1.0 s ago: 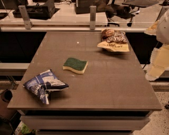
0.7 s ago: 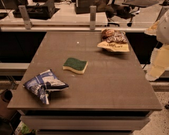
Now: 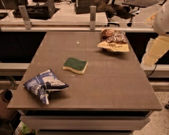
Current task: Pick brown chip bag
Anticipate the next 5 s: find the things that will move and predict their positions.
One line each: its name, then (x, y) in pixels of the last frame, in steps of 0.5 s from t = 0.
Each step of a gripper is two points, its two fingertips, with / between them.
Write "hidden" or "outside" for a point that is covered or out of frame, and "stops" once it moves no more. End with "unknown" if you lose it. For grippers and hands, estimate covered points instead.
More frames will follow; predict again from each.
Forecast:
robot gripper: (143, 66)/(145, 22) (133, 59)/(140, 19) (121, 51)/(133, 16) (118, 49)/(129, 17) (115, 46)/(125, 17) (112, 45)/(122, 19) (111, 46)/(119, 23) (109, 47)/(117, 26) (107, 48)/(115, 29) (104, 49)/(112, 32) (102, 49)/(110, 36)

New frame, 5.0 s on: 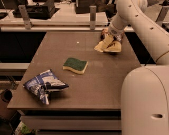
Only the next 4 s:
brown chip bag: (111, 41) (111, 40) (111, 40) (111, 40) (111, 40) (111, 38) (111, 33) (111, 29) (110, 23)
robot gripper: (102, 49)/(110, 36) (102, 47)/(108, 39) (102, 47)/(107, 40) (103, 47)/(107, 40) (103, 47)/(107, 40) (103, 44)/(107, 38) (105, 36)/(107, 31) (106, 29)/(108, 24) (108, 22)/(109, 17)

